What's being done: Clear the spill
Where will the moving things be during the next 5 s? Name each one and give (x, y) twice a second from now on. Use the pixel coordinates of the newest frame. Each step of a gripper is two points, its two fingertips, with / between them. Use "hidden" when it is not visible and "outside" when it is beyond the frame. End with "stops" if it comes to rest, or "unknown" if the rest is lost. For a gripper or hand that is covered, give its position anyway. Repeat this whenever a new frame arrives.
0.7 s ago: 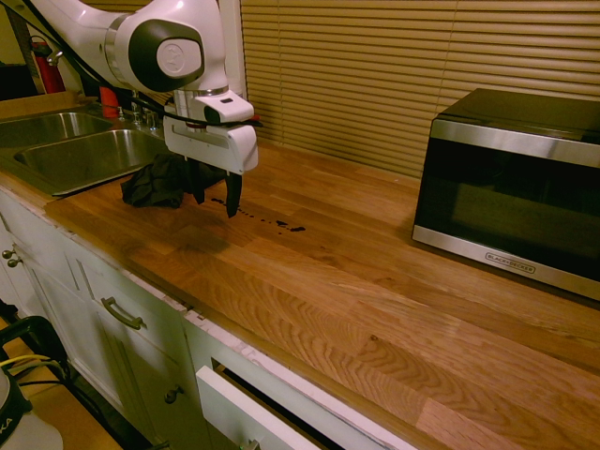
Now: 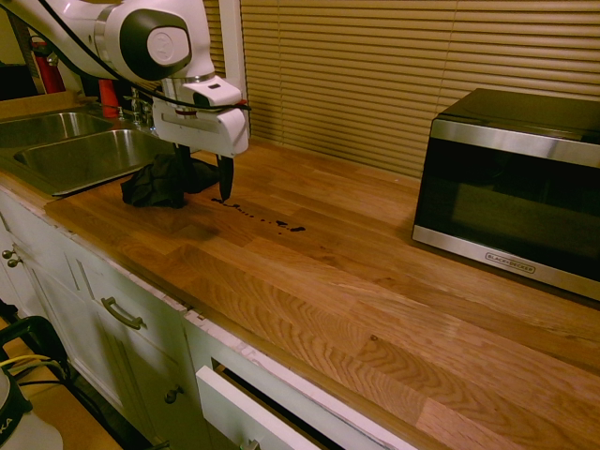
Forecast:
black cloth: (172, 180) (172, 180) (172, 180) (172, 180) (172, 181) (172, 181) (177, 184) (181, 187) (191, 191) (216, 199) (245, 209)
robot gripper: (189, 188)/(224, 202) (176, 173)/(207, 185) (162, 157)/(190, 168) (155, 156)/(180, 166) (156, 165)/(180, 174) (158, 173)/(181, 181) (167, 176)/(183, 182) (175, 179)/(186, 183) (188, 183)/(196, 186) (214, 190)/(223, 193) (244, 200)/(253, 203)

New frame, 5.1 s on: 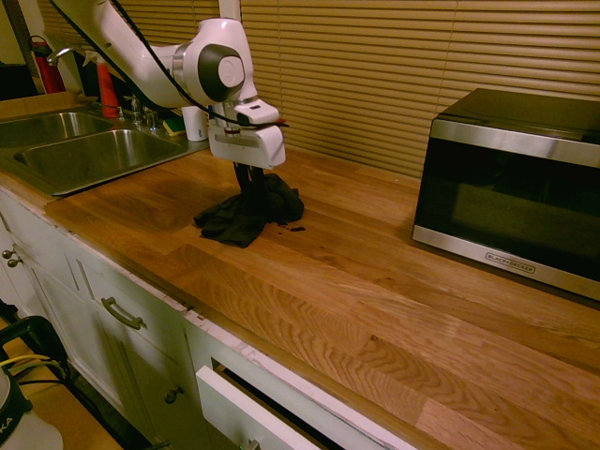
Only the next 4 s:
black cloth: (249, 211) (269, 220) (289, 230) (287, 229) (242, 208) (209, 191) (190, 181) (177, 176) (169, 172)
robot gripper: (248, 202)/(257, 204) (268, 211)/(277, 215) (287, 221)/(297, 225) (281, 219)/(291, 223) (229, 194)/(237, 197) (192, 175)/(201, 178) (173, 165)/(181, 166) (159, 157)/(168, 158) (152, 152)/(160, 153)

